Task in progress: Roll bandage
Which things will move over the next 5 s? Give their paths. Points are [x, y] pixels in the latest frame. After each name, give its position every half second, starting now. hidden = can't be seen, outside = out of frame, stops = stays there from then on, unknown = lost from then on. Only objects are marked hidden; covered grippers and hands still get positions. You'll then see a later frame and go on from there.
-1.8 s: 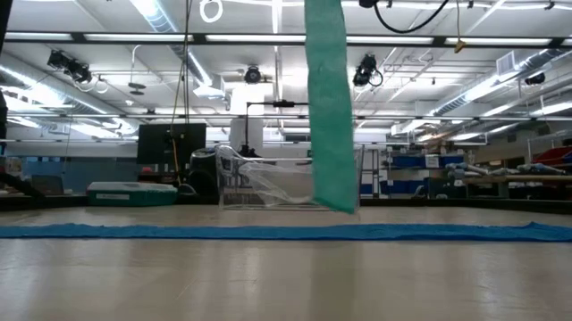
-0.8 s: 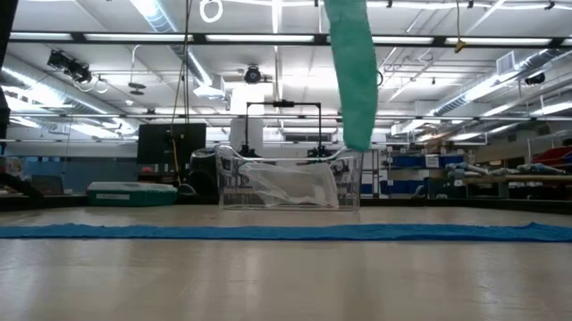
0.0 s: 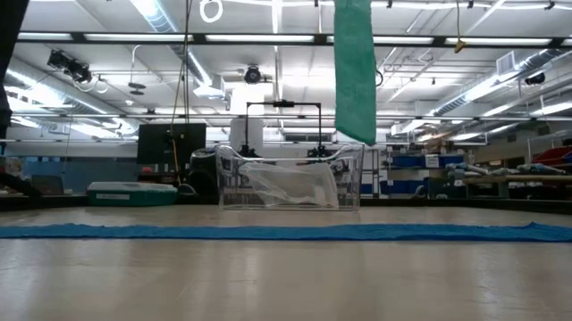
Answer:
green bandage strip: [355, 71] [361, 63] [356, 66] [346, 63] [334, 57] [388, 41] [399, 37] [399, 36] [396, 36] [377, 40] [358, 45]

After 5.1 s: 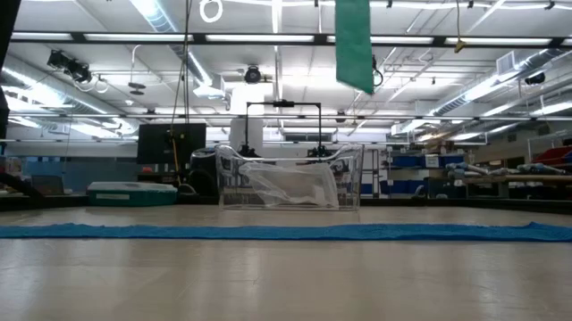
green bandage strip: [354, 45] [341, 50] [329, 52] [339, 55] [341, 51] [343, 48] [346, 44] [350, 37] [354, 30] [355, 24] [352, 21]

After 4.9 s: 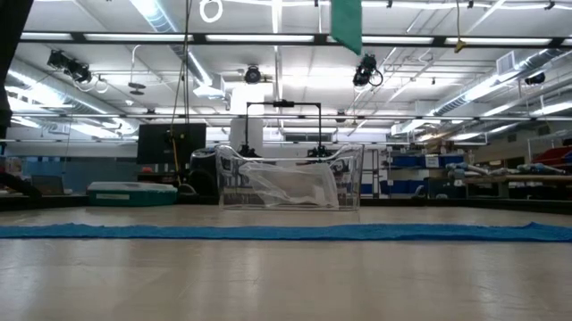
green bandage strip: [346, 23] [375, 10] [307, 38] [317, 21] [295, 24] [295, 34] [307, 14] [272, 31] [270, 25] [244, 20] [217, 30]

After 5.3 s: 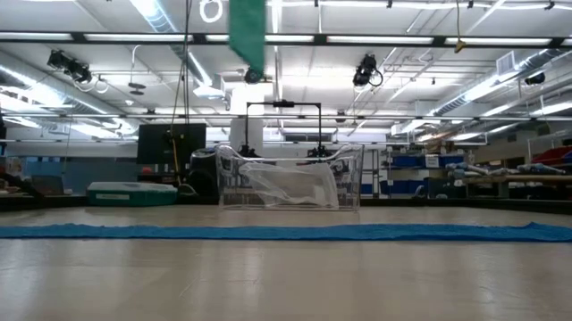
green bandage strip: [248, 34] [290, 35] [332, 36] [337, 33] [339, 32] [352, 26] [363, 15] [352, 26] [371, 22] [345, 19] [313, 16]

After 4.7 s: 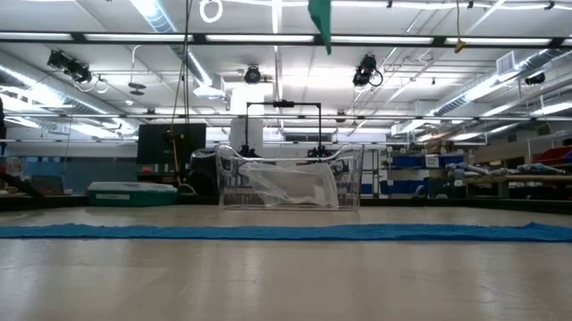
green bandage strip: [321, 20] [307, 13] hidden [339, 10] [332, 8] [342, 4] [342, 4] hidden hidden hidden hidden

